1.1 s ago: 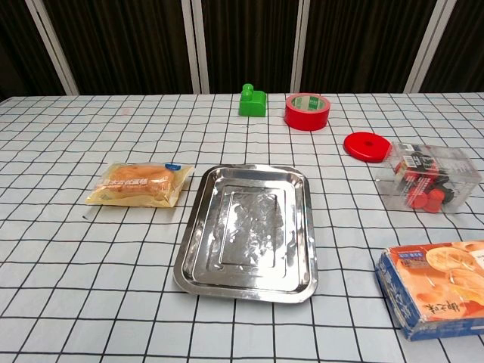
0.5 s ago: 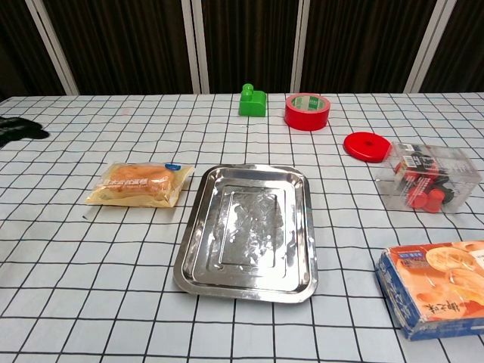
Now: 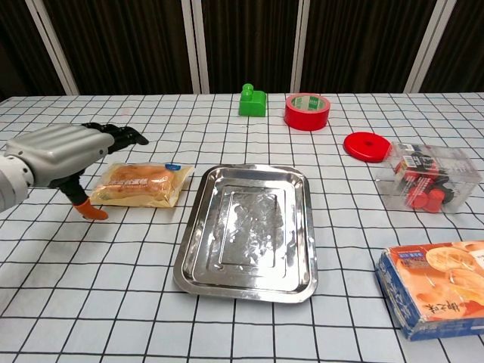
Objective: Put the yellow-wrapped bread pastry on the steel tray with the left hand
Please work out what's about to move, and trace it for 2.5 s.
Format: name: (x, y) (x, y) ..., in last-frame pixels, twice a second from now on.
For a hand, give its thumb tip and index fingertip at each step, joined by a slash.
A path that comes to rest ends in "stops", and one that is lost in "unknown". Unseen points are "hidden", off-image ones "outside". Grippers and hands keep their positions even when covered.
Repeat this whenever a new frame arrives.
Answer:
yellow-wrapped bread pastry: (140, 185) (139, 181) (137, 176) (192, 155) (253, 203) (253, 203)
left robot hand: (107, 216)/(148, 142) (124, 203)/(153, 145) (141, 188)/(155, 150) (194, 168)/(209, 129) (250, 217)/(292, 147) (100, 218)/(149, 115)

